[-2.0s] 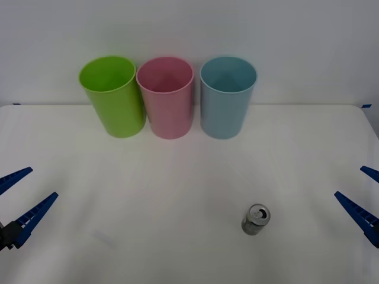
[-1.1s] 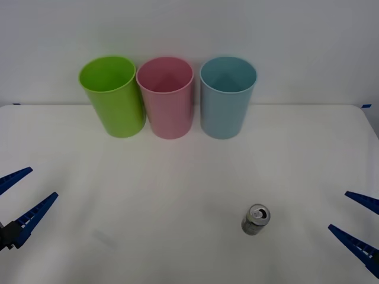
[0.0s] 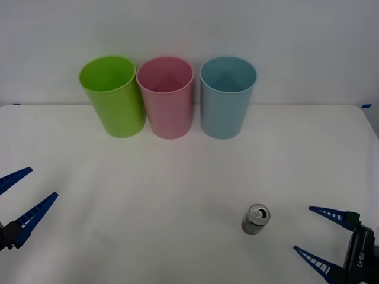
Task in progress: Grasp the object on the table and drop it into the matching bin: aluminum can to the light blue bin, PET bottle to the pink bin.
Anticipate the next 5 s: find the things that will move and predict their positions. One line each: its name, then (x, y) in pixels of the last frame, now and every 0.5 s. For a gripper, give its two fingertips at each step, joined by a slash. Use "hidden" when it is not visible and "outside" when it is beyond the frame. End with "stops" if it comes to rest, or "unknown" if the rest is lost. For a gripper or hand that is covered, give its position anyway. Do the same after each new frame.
aluminum can: (256, 220) (256, 220) (256, 220) (256, 220) (256, 220) (256, 220) (250, 216) (262, 202) (276, 185) (287, 163) (287, 120)
robot's right gripper: (296, 245)/(310, 210) (273, 246)/(286, 210) (252, 241)/(266, 207) (236, 235)/(252, 203) (229, 231)/(246, 200) (232, 225)/(242, 205) (237, 214)/(239, 212) (243, 206)/(245, 203) (263, 186)/(265, 184) (272, 155)/(275, 154) (269, 109)/(272, 108)

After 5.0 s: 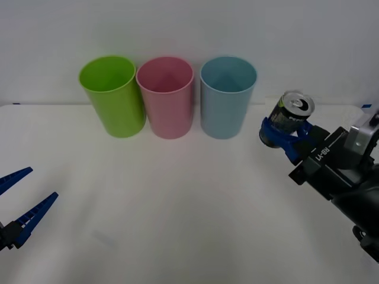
aluminum can: (287, 120) (270, 83) (251, 53) (244, 56) (237, 60) (232, 63) hidden hidden hidden hidden hidden
robot's right gripper: (269, 109)/(272, 108) (255, 74)/(258, 73) (242, 48)/(245, 48) (231, 41)/(234, 41) (228, 41)/(231, 40) (217, 44)/(241, 38) (212, 47)/(247, 38) (222, 66)/(256, 53) (240, 112)/(272, 92) (269, 166)/(296, 137) (301, 209)/(327, 175)

